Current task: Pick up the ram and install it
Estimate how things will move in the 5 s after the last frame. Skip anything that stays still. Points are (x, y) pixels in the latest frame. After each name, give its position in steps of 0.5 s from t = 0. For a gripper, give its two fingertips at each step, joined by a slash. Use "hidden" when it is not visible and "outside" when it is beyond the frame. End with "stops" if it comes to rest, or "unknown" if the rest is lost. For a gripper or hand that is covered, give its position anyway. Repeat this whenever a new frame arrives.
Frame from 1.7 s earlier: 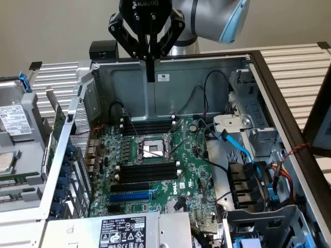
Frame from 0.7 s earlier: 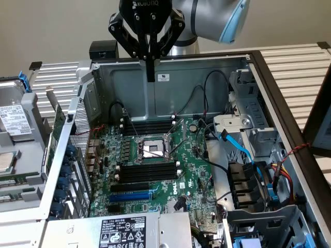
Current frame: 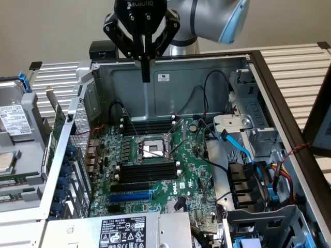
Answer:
black Robotiq gripper: (144, 82)/(148, 82) (133, 83)/(137, 83) (121, 84)/(125, 84) (109, 86)/(113, 86) (97, 87)/(101, 87) (84, 89)/(89, 89) (72, 91)/(77, 91) (60, 93)/(65, 93) (48, 95)/(53, 95) (36, 97)/(40, 96) (24, 99)/(28, 98)

